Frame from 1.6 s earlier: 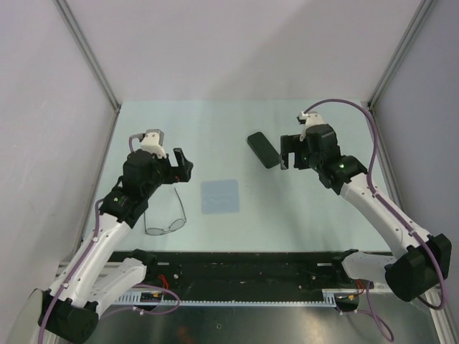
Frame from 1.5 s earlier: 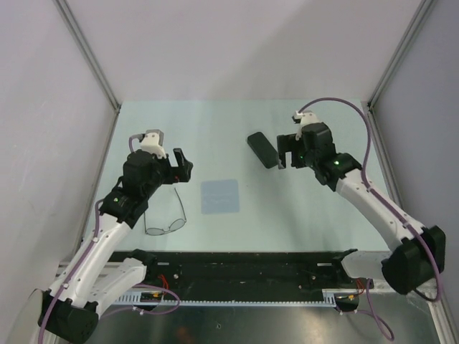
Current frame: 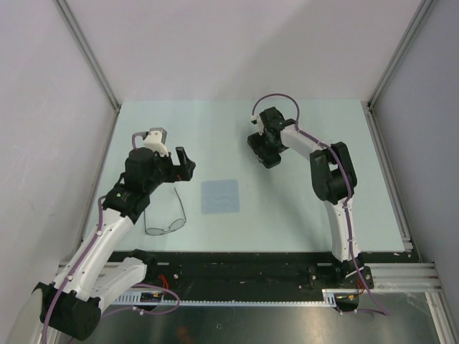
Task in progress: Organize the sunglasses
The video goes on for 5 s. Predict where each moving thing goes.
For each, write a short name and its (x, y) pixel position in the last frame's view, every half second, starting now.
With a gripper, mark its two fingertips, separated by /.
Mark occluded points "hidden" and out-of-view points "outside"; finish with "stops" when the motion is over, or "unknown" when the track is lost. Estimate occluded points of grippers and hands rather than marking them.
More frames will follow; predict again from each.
dark green glasses case: (264, 150) (264, 150) (258, 138) (244, 130) (232, 140) (229, 144) (229, 148) (228, 152) (227, 155) (225, 167) (224, 174)
robot's left gripper: (170, 163)/(193, 163) (161, 163)/(185, 160) (173, 161)/(196, 162) (195, 142)/(210, 151) (216, 137)/(224, 151) (223, 140)/(227, 160) (226, 140)/(230, 158) (227, 141)/(230, 159) (231, 147)/(232, 164) (228, 158)/(226, 182) (229, 165)/(225, 191)
robot's right gripper: (261, 161)/(278, 152) (262, 160)/(276, 153) (255, 155)/(269, 151) (245, 137)/(258, 131) (234, 161)/(240, 150) (232, 165)/(236, 153) (233, 170)/(236, 156) (233, 171)/(236, 157) (232, 175)/(235, 160) (237, 185)/(235, 167) (240, 190)/(237, 172)

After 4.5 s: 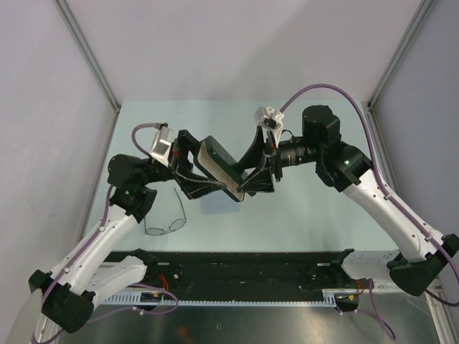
dark green glasses case: (224, 168) (224, 174) (224, 179) (227, 173) (247, 148) (257, 158) (266, 170) (268, 171) (269, 171) stops
robot's left gripper: (228, 159)/(226, 184) (229, 165)/(225, 192) (228, 170)/(224, 196) (222, 165)/(218, 198) (192, 140)/(204, 160) (190, 155)/(205, 162) (194, 161)/(209, 164) (195, 163)/(209, 166) (196, 164)/(210, 167) stops
robot's right gripper: (237, 186)/(235, 168) (241, 190)/(237, 172) (245, 189)/(241, 173) (250, 184)/(246, 168) (257, 159)/(263, 149) (256, 163)/(268, 164) (268, 167)/(278, 169) (270, 169)/(279, 171) (271, 170)/(282, 172) (271, 173)/(285, 174) (275, 158)/(295, 157)

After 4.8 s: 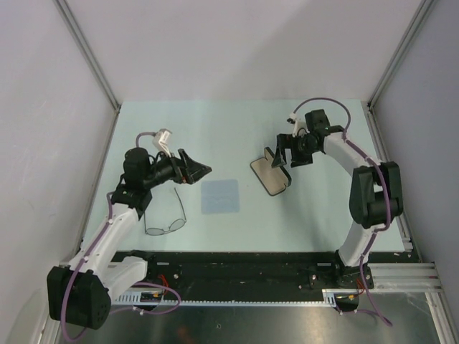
robot's left gripper: (196, 166)/(210, 168) (194, 167)/(207, 164) (201, 176)/(211, 173) (200, 180)/(208, 178) (199, 185)/(208, 183) (198, 186)/(208, 184) (201, 184)/(207, 183) (203, 183)/(207, 182) (205, 182)/(205, 182) stops
robot's right gripper: (273, 166)/(291, 165) (254, 159)/(271, 155) (237, 177)/(246, 175) (235, 183)/(241, 182) (234, 182)/(239, 181) (233, 181)/(236, 181) (233, 181)/(236, 180) (233, 181)/(235, 180) (234, 180)/(234, 180) (235, 180)/(235, 180) (237, 183)/(237, 183)

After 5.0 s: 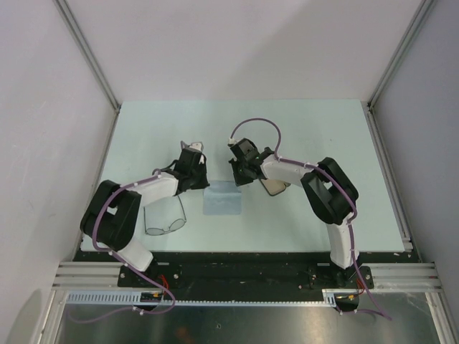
robot's left gripper: (207, 183)/(207, 183) (207, 185)/(207, 185) (208, 190)/(208, 190) (208, 191)/(208, 191) (208, 195)/(208, 195) (207, 199)/(207, 199) (204, 195)/(210, 195) (207, 189)/(214, 189) (209, 191)/(215, 190) (207, 189)/(214, 189) (204, 189)/(214, 188)
robot's right gripper: (237, 184)/(237, 184) (237, 186)/(237, 186) (238, 191)/(238, 191) (237, 196)/(237, 196) (237, 197)/(237, 197) (237, 198)/(237, 198) (236, 199)/(241, 198) (230, 188)/(232, 188) (226, 192)/(227, 192) (226, 202)/(228, 201) (226, 195)/(232, 193)

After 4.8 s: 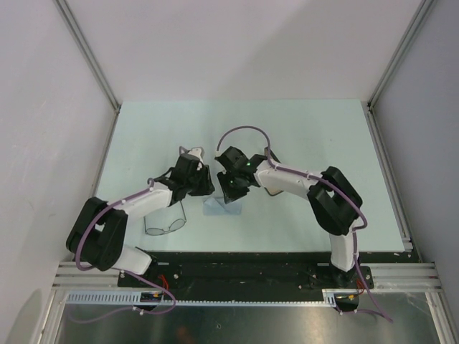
dark green glasses case: (272, 173) (272, 173) (272, 173) (273, 176) (275, 181) (277, 184) stops
robot's left gripper: (205, 189)/(214, 188) (203, 187)/(213, 187) (201, 189)/(211, 188) (200, 189)/(211, 189) (200, 190)/(211, 189) (200, 193)/(211, 192) (195, 196)/(211, 195) (196, 203)/(209, 201) (199, 209)/(209, 207) (202, 208)/(210, 206) (204, 206)/(210, 205)
robot's right gripper: (226, 202)/(231, 200) (245, 170)/(256, 169) (248, 164)/(258, 163) (250, 168)/(252, 168) (251, 181)/(253, 180) (255, 200)/(260, 195) (245, 189)/(256, 183) (236, 202)/(243, 201) (237, 206)/(244, 205) (238, 207)/(244, 206) (237, 205)/(240, 205)

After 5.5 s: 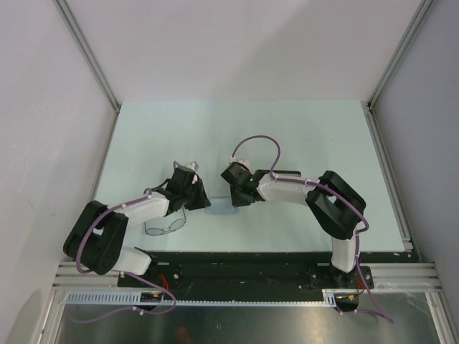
light blue cleaning cloth: (222, 206) (222, 206) (227, 205) (232, 204) (249, 198) (267, 193) (276, 192) (277, 191) stops
robot's left gripper: (205, 205)/(210, 204) (207, 205)/(207, 205) (208, 209)/(208, 209) (220, 200)/(220, 200) (239, 192)/(239, 192) (262, 187)/(262, 187) (267, 185)/(267, 185) (267, 186)/(267, 186) (266, 181)/(266, 181) (266, 182)/(266, 182) (264, 186)/(264, 186)
robot's right gripper: (236, 205)/(237, 205) (237, 205)/(237, 205) (237, 205)/(237, 205) (244, 199)/(244, 199) (264, 191)/(264, 191) (283, 188)/(283, 188) (290, 188)/(290, 188) (292, 187)/(292, 187) (291, 183)/(291, 183) (291, 186)/(291, 186) (293, 188)/(293, 188)

